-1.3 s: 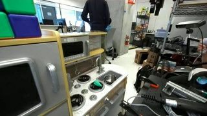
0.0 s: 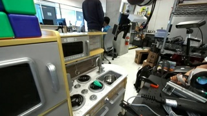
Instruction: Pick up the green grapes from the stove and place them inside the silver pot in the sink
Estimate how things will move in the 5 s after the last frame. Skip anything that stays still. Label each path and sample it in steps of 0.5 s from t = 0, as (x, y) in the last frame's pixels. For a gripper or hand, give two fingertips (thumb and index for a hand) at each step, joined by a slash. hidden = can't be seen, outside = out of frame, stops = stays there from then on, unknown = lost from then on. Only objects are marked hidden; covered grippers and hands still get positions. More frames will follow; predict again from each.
green toy grapes: (97, 84) (97, 84) (97, 84) (97, 84) (97, 84) (97, 84) (97, 84) (100, 82) (103, 78) (117, 73) (115, 73)
white VR controller: (181, 79) (198, 38) (196, 51) (188, 70) (187, 63) (186, 67) (180, 76) (186, 70) (196, 58) (194, 62) (184, 69)
human hand: (177, 76)/(171, 79) (194, 37)/(191, 42) (190, 53)/(184, 56) (184, 67)/(179, 72) (183, 60)/(178, 66) (180, 64)/(175, 69) (177, 73)/(172, 77) (185, 66)/(180, 71) (196, 54)/(191, 60) outside (184, 66)/(179, 68)
gripper: (123, 39)/(115, 40) (120, 43)/(112, 46) (118, 46)/(111, 50) (109, 63)/(102, 67) (102, 72)/(95, 79) (100, 74)/(93, 80) (100, 78)/(92, 84) (99, 82)/(94, 86) (102, 79)/(98, 82) (120, 72)/(116, 74) (117, 73)/(113, 74)

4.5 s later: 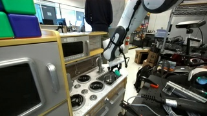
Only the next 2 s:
green toy grapes: (117, 73) (115, 73) (112, 72) (111, 76) (109, 80)
white VR controller: (195, 61) (184, 68) (182, 72) (190, 57) (197, 44)
human hand: outside (184, 65)/(179, 68) (182, 70)/(178, 72) (190, 56)/(185, 59) (196, 44)/(191, 48)
gripper: (119, 72)/(115, 74) (117, 73)/(113, 74) (115, 71)/(111, 72) (115, 73)/(109, 74) (117, 70)/(109, 73)

